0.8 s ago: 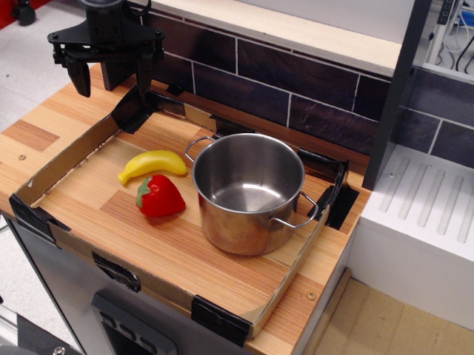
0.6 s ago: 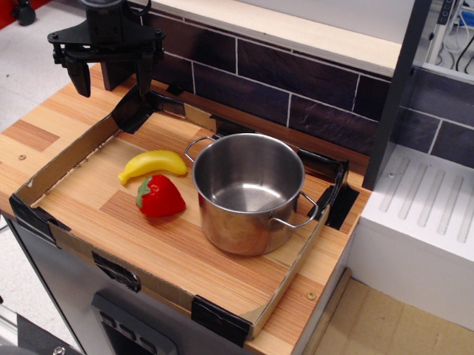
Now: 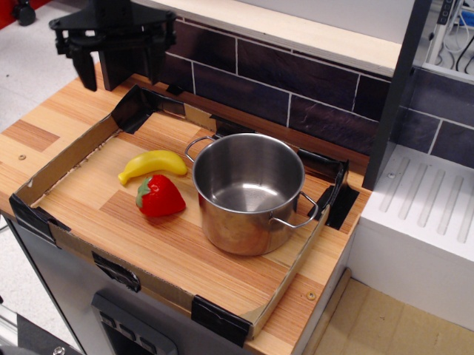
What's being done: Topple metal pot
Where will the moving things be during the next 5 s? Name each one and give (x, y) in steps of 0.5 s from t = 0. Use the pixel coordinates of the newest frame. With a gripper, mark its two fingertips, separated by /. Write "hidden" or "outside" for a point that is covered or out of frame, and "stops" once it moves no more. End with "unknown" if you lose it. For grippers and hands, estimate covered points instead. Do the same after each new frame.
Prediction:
metal pot: (248, 194) (248, 194) (248, 194) (248, 194) (248, 194) (249, 193) (255, 190) (261, 186) (270, 187) (255, 205) (237, 216)
black gripper: (93, 89)/(155, 83) (104, 104)/(173, 91) (121, 134)/(184, 110) (144, 167)/(201, 138) (160, 192)/(217, 165) (175, 208)/(228, 185) (196, 200)/(229, 185) (217, 192)/(231, 186) (243, 175)/(252, 170) (251, 170)/(259, 165) (250, 163)/(258, 160)

